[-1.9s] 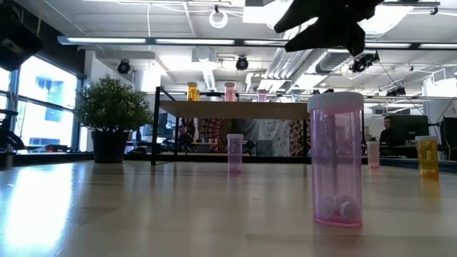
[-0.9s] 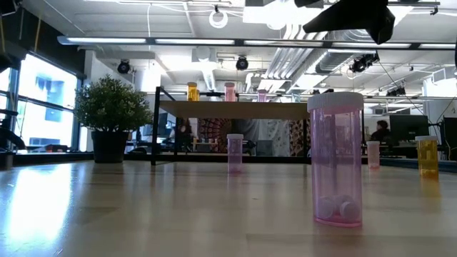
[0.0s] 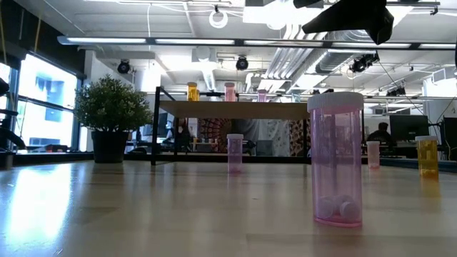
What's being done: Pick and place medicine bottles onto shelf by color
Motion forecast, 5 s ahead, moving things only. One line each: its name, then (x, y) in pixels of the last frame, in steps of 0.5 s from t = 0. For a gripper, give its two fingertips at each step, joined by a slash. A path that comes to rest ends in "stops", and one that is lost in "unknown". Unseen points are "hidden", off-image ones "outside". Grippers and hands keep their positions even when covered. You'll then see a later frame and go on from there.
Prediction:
green pill bottle: hidden hidden hidden hidden hidden hidden (102, 51) (147, 54) (177, 50) (189, 51) (191, 54)
robot's left gripper: outside (10, 150)/outside (15, 150)/outside (8, 149)/outside (4, 140)/outside (67, 89)/(42, 78) (131, 54)/(118, 42) (166, 61)/(160, 53) (193, 41)/(191, 33) (199, 46)/(199, 39) (200, 48)/(201, 41)
robot's right gripper: (297, 7)/(304, 30) (297, 7)/(304, 30) (297, 7)/(304, 30) (297, 7)/(304, 30) (299, 9)/(304, 36) (297, 10)/(302, 36) (282, 28)/(287, 49) (255, 22)/(259, 44) (236, 18)/(236, 38) (216, 34)/(218, 52) (203, 42)/(208, 59)

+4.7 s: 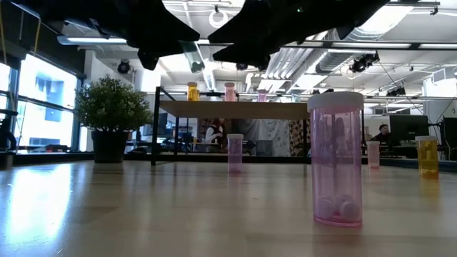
green pill bottle: (191, 54) (191, 54) (191, 54) (191, 53) (191, 53) (191, 53) (196, 53) (201, 53) (209, 51) (230, 40) (251, 29)
robot's left gripper: (200, 49)/(201, 42) (200, 48)/(201, 41) (200, 49)/(200, 42) (200, 48)/(201, 41) (200, 48)/(201, 41) (200, 49)/(201, 40) (200, 51)/(201, 39) (198, 45)/(200, 34) (188, 36)/(189, 23) (186, 37)/(187, 25) (186, 39)/(186, 27)
robot's right gripper: (211, 41)/(214, 58) (195, 45)/(200, 63) (185, 49)/(191, 66) (186, 52)/(190, 63) (187, 53)/(189, 61) (187, 53)/(189, 61) (188, 55)/(190, 64) (193, 58)/(196, 66) (204, 53)/(207, 59) (215, 33)/(218, 39) (247, 28)/(251, 31)

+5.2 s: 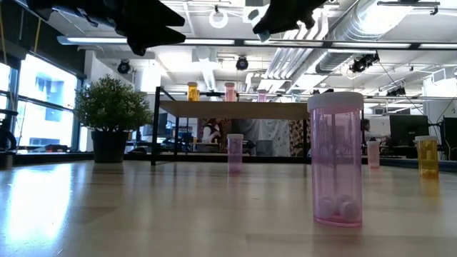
green pill bottle: (259, 25) (283, 38) (302, 50) (303, 54) (298, 82) (299, 89) (299, 93) stops
robot's left gripper: (186, 39)/(186, 27) (186, 39)/(186, 27) (186, 39)/(186, 27) (185, 41)/(186, 33) (184, 42)/(187, 34) (183, 45)/(185, 38) stops
robot's right gripper: (255, 34)/(259, 36) (278, 47)/(283, 49) (290, 55)/(296, 58) (294, 59)/(302, 61) (287, 87)/(294, 89) (289, 96)/(297, 97) (293, 99)/(301, 100) (293, 98)/(301, 100) (293, 98)/(301, 99) (291, 98)/(302, 100) (290, 94)/(302, 96)

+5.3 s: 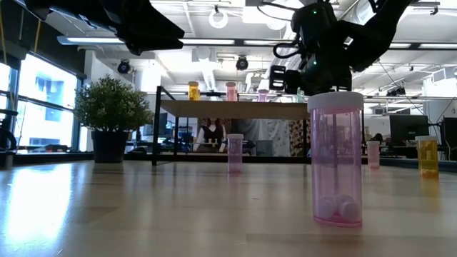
robot's left gripper: (183, 45)/(185, 38) (183, 45)/(185, 38) (183, 46)/(185, 38) (183, 47)/(184, 40) (181, 52)/(182, 45) (181, 51)/(183, 43) (161, 42)/(161, 33) (157, 46)/(157, 40) (153, 47)/(150, 34) (135, 32)/(120, 9) (113, 5)/outside
robot's right gripper: (292, 92)/(304, 93) (291, 84)/(303, 86) (295, 71)/(307, 72) (303, 41)/(315, 41) (317, 18)/(329, 18) outside (295, 27)/(298, 36) (315, 34)/(317, 42) (331, 42)/(331, 54) (346, 29)/(342, 47) outside/(338, 23)

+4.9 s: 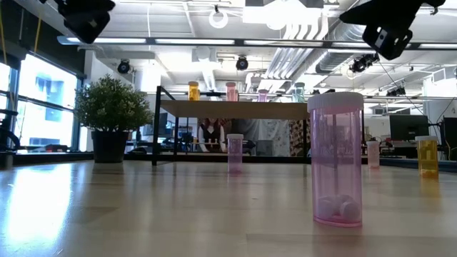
amber pill bottle: (427, 156) (427, 156) (427, 156) (427, 156) (427, 156) (427, 156) (427, 156) (427, 156) (427, 156) (428, 156) (417, 140)
robot's left gripper: (117, 11)/outside outside (124, 5)/outside stops
robot's right gripper: outside/(342, 20) (308, 32)/(305, 60) (297, 76)/(299, 96) (395, 45)/(392, 81) (441, 106)/(455, 125) (434, 128)/outside (424, 138)/(449, 143) (413, 138)/(436, 140) (410, 142)/(434, 143) (415, 145)/(432, 145) (417, 144)/(431, 145)

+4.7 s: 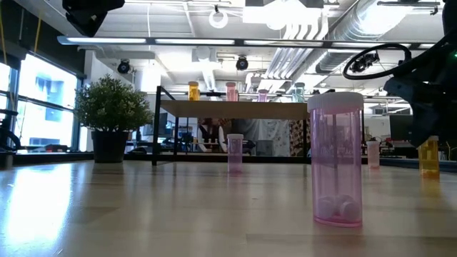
amber pill bottle: (428, 156) (409, 129) (389, 101) (352, 72) (307, 48) (276, 44) (270, 51) stops
robot's left gripper: (126, 5)/outside (126, 5)/outside (135, 14)/outside (156, 22)/outside (183, 31)/(185, 9) (218, 36)/(224, 14) (253, 52)/(264, 37) (263, 63)/(277, 50) (265, 61)/(274, 53) (267, 59)/(274, 53) (268, 59)/(273, 54)
robot's right gripper: (417, 145)/(431, 145) (412, 138)/(425, 139) (381, 95)/(392, 99) (347, 52)/(354, 59) (298, 27)/(304, 39) (273, 29)/(279, 41) (266, 37)/(272, 49) stops

